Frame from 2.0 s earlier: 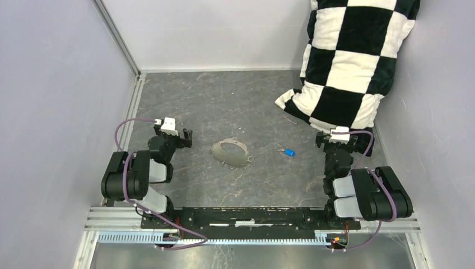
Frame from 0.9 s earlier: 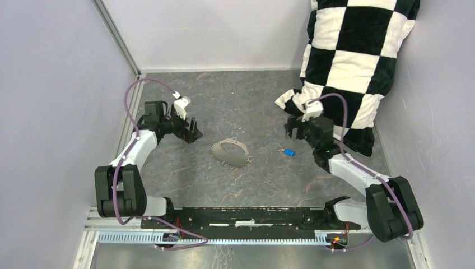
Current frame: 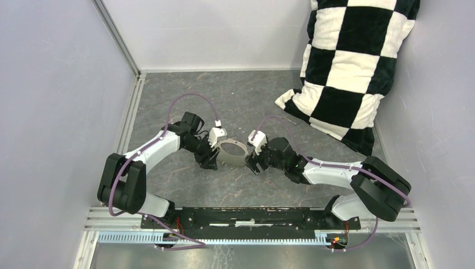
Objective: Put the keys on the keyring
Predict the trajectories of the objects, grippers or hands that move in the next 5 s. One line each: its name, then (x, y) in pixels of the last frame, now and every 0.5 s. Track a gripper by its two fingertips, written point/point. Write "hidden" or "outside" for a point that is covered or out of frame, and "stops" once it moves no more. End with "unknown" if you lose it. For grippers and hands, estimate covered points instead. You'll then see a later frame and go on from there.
robot's left gripper: (214, 160)/(217, 168) (222, 164)/(224, 169) (225, 164)/(226, 167) (221, 156)/(226, 165) (222, 158)/(226, 165) (223, 158)/(227, 163) (225, 159)/(226, 160) (228, 160)/(228, 161) (226, 158)/(229, 162) (228, 162)/(228, 162) (228, 154)/(228, 154)
robot's right gripper: (246, 164)/(256, 150) (257, 157)/(268, 144) (260, 157)/(271, 146) (260, 158)/(271, 147) (261, 158)/(271, 147) (262, 159)/(272, 149) (262, 158)/(271, 149) (262, 158)/(270, 149) (261, 158)/(270, 149) (261, 158)/(270, 149) (253, 155)/(260, 143)

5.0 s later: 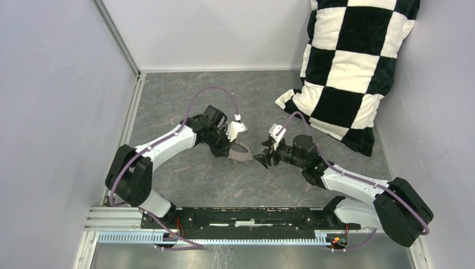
grey metal keyring plate: (237, 152) (231, 154) (224, 157) (227, 158) (230, 156) (229, 157) (231, 157) stops
robot's left gripper: (228, 156)/(228, 156) (224, 147)/(224, 147) (223, 151)/(223, 151) (226, 151)/(226, 151) (229, 149)/(229, 149) (230, 147)/(230, 147) (230, 148)/(230, 148) (230, 145)/(229, 154) (229, 145)/(229, 154) (228, 142)/(228, 149) (228, 145)/(228, 148)
robot's right gripper: (254, 156)/(261, 144) (244, 150)/(247, 134) (237, 154)/(240, 140) (230, 160)/(232, 147) (235, 152)/(238, 142) (233, 152)/(235, 144) (231, 149)/(232, 147) stops

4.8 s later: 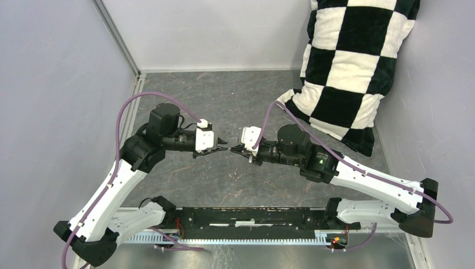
grey metal keyring plate: (232, 153) (230, 154) (229, 161) (230, 169) (231, 165) (232, 161) (231, 164) (232, 166) (235, 162) (233, 163) (232, 166)
robot's left gripper: (228, 144)/(228, 148) (228, 147)/(228, 147) (228, 155)/(228, 155) (229, 161)/(229, 161) (230, 159)/(230, 159) (231, 158)/(231, 158) (231, 158)/(231, 158) stops
robot's right gripper: (231, 149)/(231, 149) (229, 148)/(229, 148) (244, 150)/(247, 141) (241, 160)/(243, 150) (235, 162)/(236, 152) (234, 158)/(234, 154) (232, 160)/(233, 153) (233, 163)/(234, 151) (237, 155)/(238, 149) (236, 156)/(237, 148) (234, 159)/(235, 150)

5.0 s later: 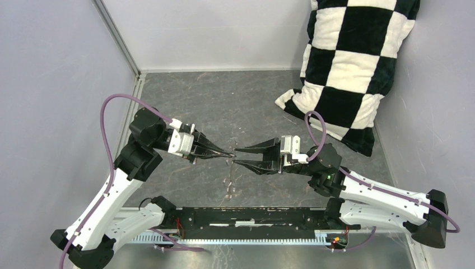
robot's left gripper: (233, 155)/(233, 155) (233, 155)/(233, 155) (233, 155)/(233, 156) (230, 148)/(229, 159) (228, 147)/(228, 156) (228, 145)/(228, 151) (228, 150)/(228, 150) (230, 159)/(230, 159) (229, 160)/(229, 160) (231, 160)/(231, 160) (236, 150)/(236, 150)
robot's right gripper: (234, 159)/(235, 150) (234, 158)/(235, 150) (234, 154)/(234, 154) (230, 153)/(230, 153) (230, 152)/(230, 152) (230, 151)/(230, 151) (229, 154)/(230, 147) (248, 146)/(253, 133) (246, 151)/(249, 139) (249, 157)/(251, 144) (243, 161)/(244, 150)

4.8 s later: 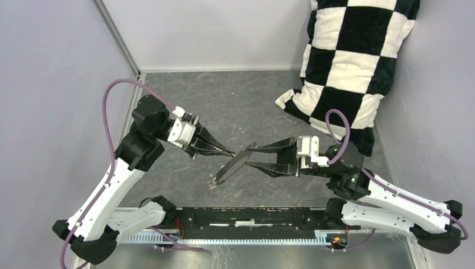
grey metal keyring plate: (232, 165) (234, 162) (235, 160) (235, 161) (230, 159) (230, 158) (233, 155) stops
robot's left gripper: (234, 154)/(234, 154) (237, 149)/(237, 149) (235, 152)/(235, 152) (233, 152)/(233, 152) (231, 149)/(231, 149) (228, 149)/(228, 149) (231, 147)/(231, 147) (235, 143)/(235, 143) (236, 144)/(236, 144) (236, 145)/(236, 145) (234, 145)/(234, 149)
robot's right gripper: (246, 161)/(247, 149) (239, 158)/(240, 149) (243, 156)/(244, 147) (242, 155)/(244, 147) (239, 153)/(241, 145) (238, 152)/(240, 145) (238, 152)/(239, 144) (237, 151)/(239, 143) (237, 146)/(239, 141) (237, 144)/(237, 144) (234, 145)/(234, 145)

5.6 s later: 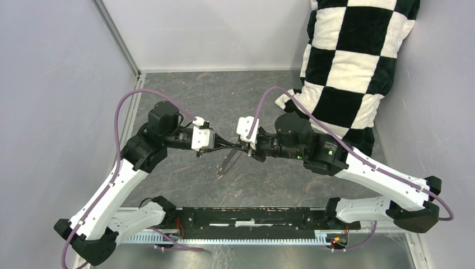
robot's left gripper: (234, 146)/(234, 146) (237, 147)/(237, 147) (241, 144)/(241, 144) (241, 143)/(241, 143) (240, 145)/(240, 145) (236, 144)/(236, 147) (234, 146)/(234, 149) (235, 146)/(234, 152) (233, 150)/(232, 156) (235, 150)/(235, 152) (237, 152)/(237, 152)
robot's right gripper: (234, 146)/(234, 146) (244, 151)/(247, 140) (253, 148)/(255, 140) (244, 147)/(246, 141) (242, 144)/(242, 144) (239, 148)/(239, 148) (239, 152)/(239, 152) (239, 152)/(239, 152) (239, 152)/(239, 152) (237, 152)/(237, 152) (242, 151)/(246, 141)

